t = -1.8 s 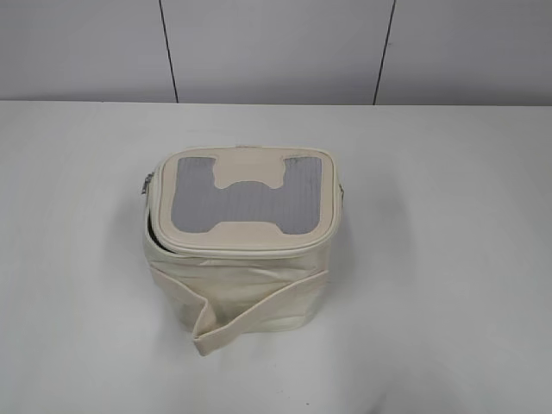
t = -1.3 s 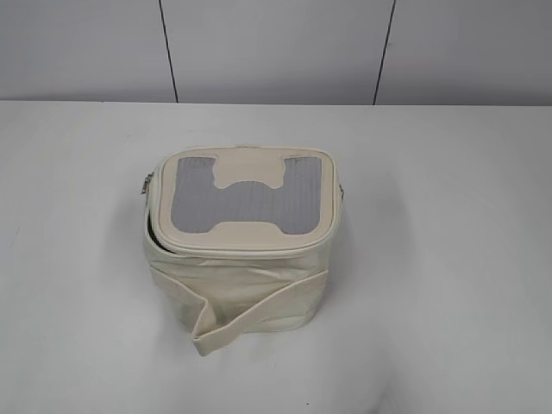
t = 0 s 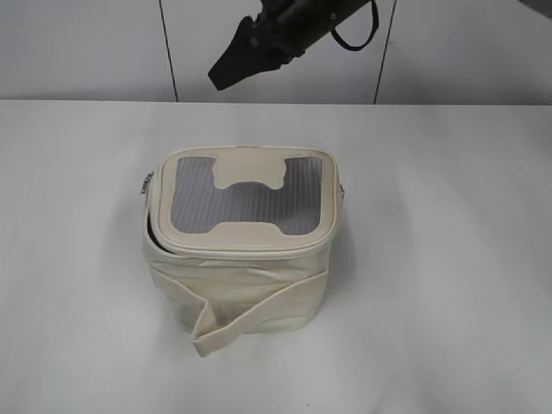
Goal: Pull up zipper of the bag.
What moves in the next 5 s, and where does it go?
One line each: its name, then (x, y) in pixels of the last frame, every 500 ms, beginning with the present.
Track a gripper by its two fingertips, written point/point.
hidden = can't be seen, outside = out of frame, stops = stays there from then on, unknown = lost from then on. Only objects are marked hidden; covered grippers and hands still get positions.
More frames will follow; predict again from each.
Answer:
metal zipper pull with ring: (147, 184) (147, 184) (147, 184) (144, 185) (141, 186) (139, 187) (137, 185) (138, 183) (132, 186) (130, 215) (156, 254)
robot's left gripper: outside outside outside outside outside (103, 152)/(117, 179) (133, 167)/(140, 199) (141, 185)/(144, 197) (128, 195)/(128, 195) (113, 231)/(113, 231) (147, 274)/(147, 274)
robot's right gripper: (210, 86)/(221, 81) (183, 138)/(198, 132) (185, 148)/(199, 140) (194, 165)/(197, 163) (193, 164)/(195, 162) stops

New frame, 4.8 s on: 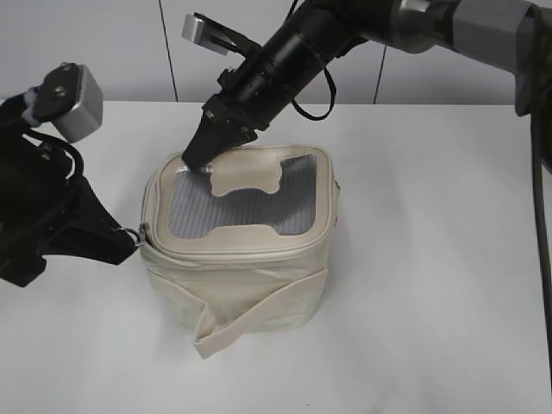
cream fabric bag: (239, 241) (249, 238) (254, 235) (258, 234) (264, 230) (246, 228) (243, 229) (246, 228) (238, 228) stops
metal zipper pull with ring: (132, 235) (193, 254) (235, 256) (259, 252) (280, 245) (213, 235) (211, 230) (214, 238) (170, 249) (156, 263) (202, 268)
metal zipper pull with ring: (336, 203) hidden hidden hidden hidden (322, 203) hidden (331, 195) (328, 196) stops
robot's left gripper: (125, 254)/(125, 254) (192, 271)/(192, 271) (241, 283)/(241, 283) (256, 263)/(256, 263) (297, 248)/(297, 248) (204, 263)/(204, 263) (180, 236)/(180, 236) (244, 250)/(244, 250) (161, 242)/(161, 242) (143, 292)/(143, 292) (201, 266)/(201, 266)
robot's right gripper: (190, 162)/(193, 162) (188, 162)/(191, 161) (190, 163)/(193, 163) (192, 162)/(195, 162) (195, 161)/(199, 162) (192, 154)/(195, 154) (189, 144)/(192, 145) (191, 155)/(194, 156) (190, 147)/(193, 148) stops

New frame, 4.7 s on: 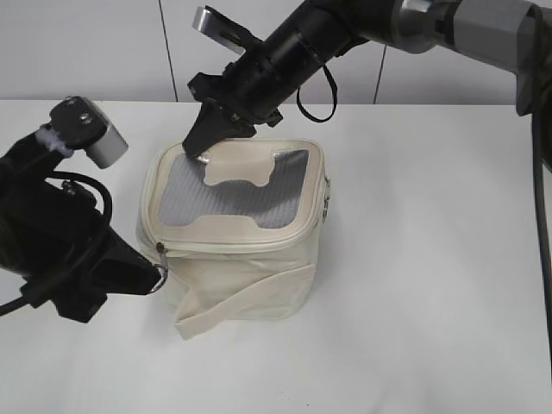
metal zipper pull with ring: (159, 271) (236, 266) (227, 270) (221, 270) (223, 271) (226, 269) (229, 266) (231, 264) (231, 265) (229, 261) (228, 259)
metal zipper pull with ring: (326, 200) (327, 198) (329, 202) (329, 199) (328, 196) (328, 197) (328, 199) (327, 203) (326, 204) (323, 202) (314, 218)
robot's left gripper: (152, 286)/(152, 286) (243, 279)/(243, 279) (212, 269)/(224, 287) (139, 133)/(157, 142) (250, 83)/(264, 91) (288, 132)/(297, 145) (285, 156)/(286, 157) (286, 152)/(287, 153) stops
robot's right gripper: (189, 149)/(192, 150) (186, 148)/(189, 149) (200, 127)/(219, 132) (314, 94)/(333, 101) (351, 196)/(371, 196) (352, 210)/(373, 210) (351, 207)/(372, 208) (338, 222)/(358, 219) (323, 216)/(342, 213) (310, 212)/(327, 207) (316, 213)/(317, 213)

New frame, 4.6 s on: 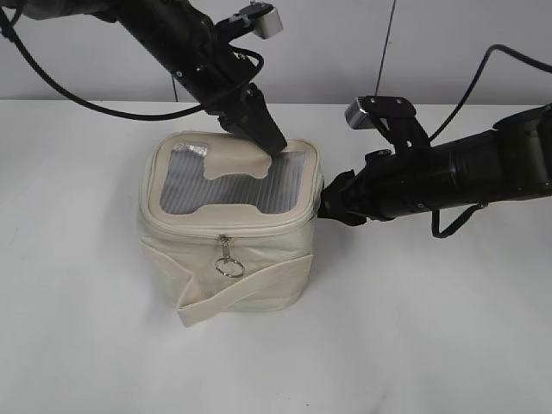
metal zipper pull with ring: (229, 260) (228, 259) (227, 258) (227, 255) (231, 245) (224, 248) stops
metal zipper pull with ring: (322, 201) (311, 224) (300, 248) (282, 262) (243, 247) (238, 257) (240, 260) stops
robot's left gripper: (283, 149)/(283, 151) (283, 149)/(284, 150) (284, 149)/(285, 150) (284, 148)/(286, 149) (286, 142)/(288, 142) (292, 128)/(301, 130) (264, 90)/(276, 92) (37, 117)/(57, 124) outside stops
robot's right gripper: (307, 208)/(322, 204) (326, 223)/(326, 223) (328, 240)/(328, 239) (285, 294)/(285, 293) (215, 270)/(216, 270) (209, 291)/(224, 285) (355, 300)/(384, 290) (547, 329)/outside outside stops

